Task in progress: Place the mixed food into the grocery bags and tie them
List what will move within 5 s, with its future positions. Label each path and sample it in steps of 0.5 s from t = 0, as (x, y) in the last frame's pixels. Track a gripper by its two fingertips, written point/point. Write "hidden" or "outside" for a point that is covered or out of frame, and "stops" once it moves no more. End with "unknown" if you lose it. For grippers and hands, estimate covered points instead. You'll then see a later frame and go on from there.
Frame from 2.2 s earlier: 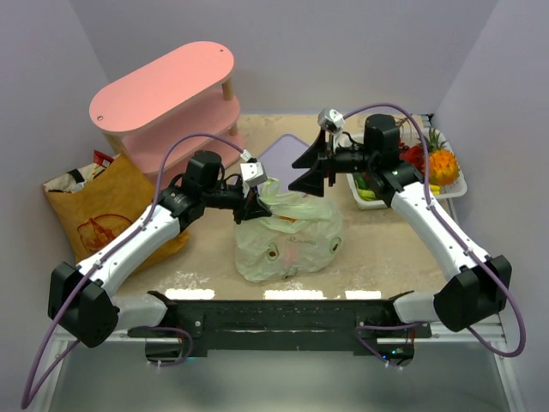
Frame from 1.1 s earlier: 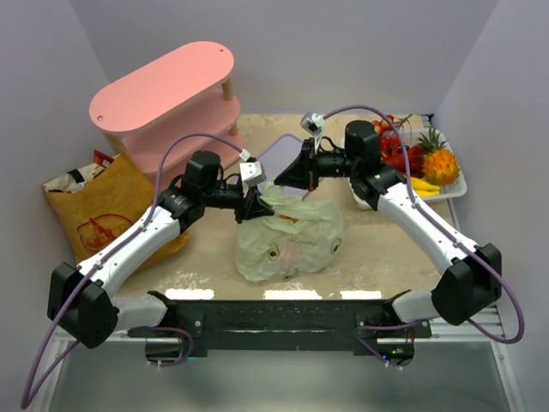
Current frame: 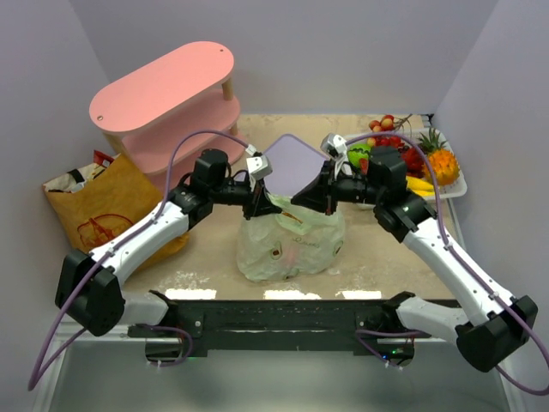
robot's left gripper: (281, 208)/(281, 209) (281, 217)/(281, 217) (278, 219)/(278, 219) (279, 219)/(281, 222) (281, 215)/(284, 220) (282, 218)/(282, 218) (279, 213)/(279, 213) (278, 217)/(278, 217) (275, 226)/(275, 226) (275, 223)/(275, 223) (275, 205)/(276, 206)
robot's right gripper: (292, 199)/(292, 199) (285, 230)/(286, 229) (285, 226)/(286, 226) (283, 227)/(283, 226) (282, 233)/(282, 233) (280, 240)/(282, 236) (277, 223)/(287, 196) (279, 232)/(286, 206) (277, 235)/(280, 208) (275, 223)/(275, 221) (276, 202)/(277, 201)

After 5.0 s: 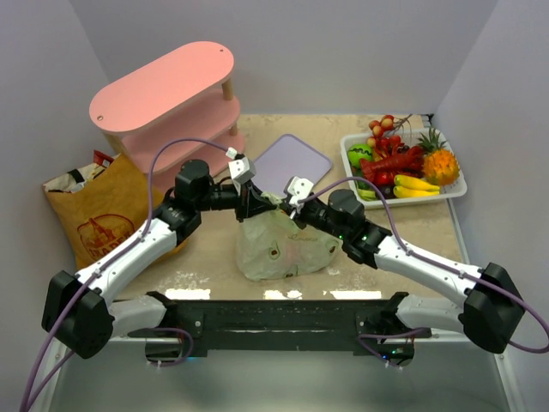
robot's left gripper: (275, 204)/(276, 206) (269, 187)/(276, 209) (274, 185)/(283, 210) (276, 190)/(280, 199) (276, 195)/(276, 195) (277, 197)/(277, 197) (279, 201)/(279, 201) (282, 206)/(282, 206) (286, 212)/(286, 212) (275, 196)/(288, 220) (273, 186)/(283, 202)
robot's right gripper: (277, 201)/(277, 201) (282, 193)/(282, 193) (280, 193)/(280, 193) (279, 195)/(279, 195) (282, 205)/(295, 187) (284, 196)/(302, 187) (283, 198)/(292, 211) (278, 194)/(285, 209) (276, 197)/(279, 203) (282, 206)/(282, 206) (278, 208)/(278, 208)

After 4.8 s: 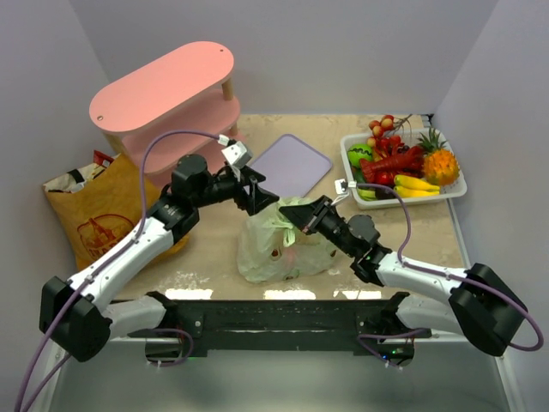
robot's left gripper: (265, 179)/(279, 197) (276, 188)/(284, 201) (275, 198)/(280, 206) (280, 205)/(280, 205) (280, 205)/(280, 205) (281, 204)/(281, 204) (281, 203)/(281, 203) (280, 198)/(280, 198) (247, 181)/(247, 181) (227, 189)/(227, 189) (219, 187)/(219, 187)
robot's right gripper: (280, 209)/(280, 209) (276, 211)/(276, 211) (277, 211)/(277, 211) (277, 211)/(278, 211) (282, 219)/(296, 210) (285, 228)/(297, 220) (285, 237)/(293, 230) (286, 236)/(286, 235) (318, 223)/(318, 223) (344, 227)/(345, 227) (354, 229)/(354, 229)

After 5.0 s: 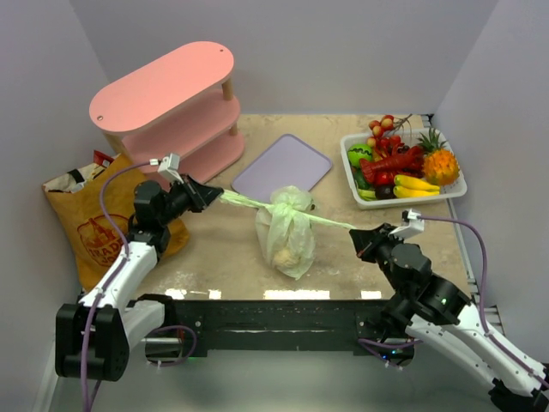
light green plastic bag: (287, 230) (284, 233) (280, 235) (277, 238) (277, 241) (278, 244) (278, 242) (235, 187) (233, 182) (265, 179) (348, 215)
mustard brown tote bag: (112, 217) (112, 217) (112, 217) (112, 217) (112, 217) (112, 217) (116, 223) (146, 228) (181, 239) (215, 248) (220, 242)
robot's left gripper: (219, 188)/(219, 188) (217, 191)/(217, 191) (175, 161)/(204, 160) (89, 168)/(125, 155) (56, 186)/(93, 165) (77, 194)/(103, 177) (99, 201)/(100, 200) (139, 205)/(140, 204) (185, 212)/(186, 212) (212, 225)/(213, 226) (209, 221)/(210, 222)
robot's right gripper: (354, 230)/(354, 230) (355, 230)/(356, 231) (339, 213)/(370, 213) (291, 210)/(318, 199) (264, 215)/(288, 199) (259, 229)/(284, 212) (278, 219)/(278, 219) (243, 160)/(244, 160) (233, 156)/(233, 156) (288, 148)/(289, 148) (331, 186)/(331, 186)

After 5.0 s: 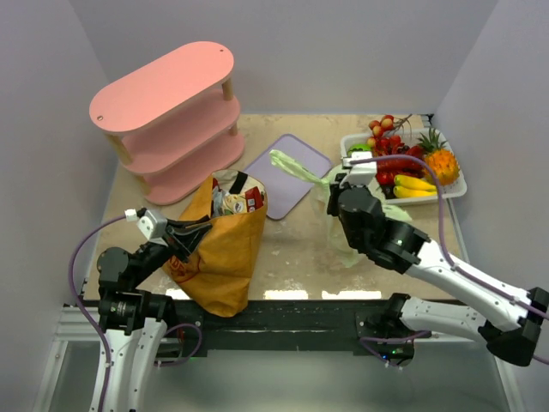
light green plastic bag: (350, 215) (303, 230) (303, 230) (303, 230) (303, 230) (303, 229) (303, 229) (303, 229) (303, 229) stops
mustard brown tote bag: (220, 242) (220, 242) (220, 242) (217, 224) (215, 221) (215, 236) (214, 237) (220, 215) (225, 202) (230, 214) (232, 214)
robot's left gripper: (209, 221)/(210, 222) (209, 221)/(210, 223) (209, 221)/(210, 223) (199, 212)/(201, 213) (189, 206)/(198, 211) (137, 184)/(171, 180) (171, 193)/(201, 193) (190, 196)/(190, 196) (191, 182)/(192, 182) (188, 195)/(189, 195) (190, 193)/(191, 193)
robot's right gripper: (332, 184)/(333, 184) (288, 184)/(318, 182) (251, 193)/(271, 196) (243, 199)/(244, 199) (241, 205)/(242, 205) (243, 231)/(244, 230) (241, 228)/(242, 227) (245, 217)/(246, 216) (250, 192)/(252, 191) (251, 199)/(280, 178) (305, 186)/(334, 179)

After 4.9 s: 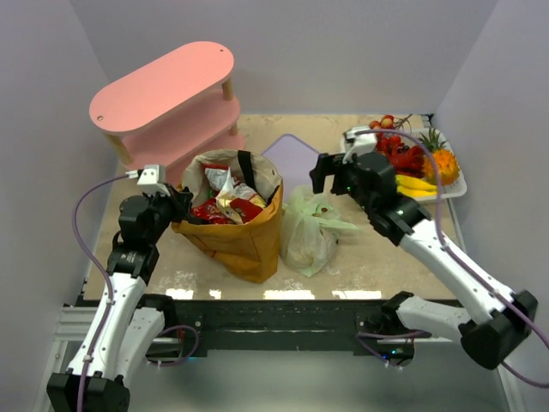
light green plastic bag: (307, 230) (307, 232) (311, 225) (304, 138) (238, 174) (218, 191) (227, 191) (222, 197) (224, 206) (230, 209) (233, 209)
mustard brown tote bag: (232, 214) (232, 213) (232, 213) (232, 213) (231, 215) (229, 218) (227, 223) (221, 231) (222, 235) (226, 235) (229, 235)
robot's left gripper: (190, 194)/(190, 194) (191, 193)/(191, 193) (190, 193)/(190, 193) (191, 194)/(192, 194) (194, 195)/(194, 195) (193, 197)/(193, 197) (190, 191)/(190, 191) (193, 189)/(193, 189) (193, 188)/(194, 188) (198, 188)/(199, 189) (201, 188)/(201, 188)
robot's right gripper: (310, 174)/(341, 168) (290, 217)/(314, 206) (307, 217)/(307, 217) (338, 109)/(339, 109) (226, 182)/(227, 181) (222, 190)/(222, 190) (236, 201)/(236, 200) (222, 220)/(222, 219) (219, 241)/(228, 217) (263, 190)/(286, 168) (281, 206)/(287, 201)

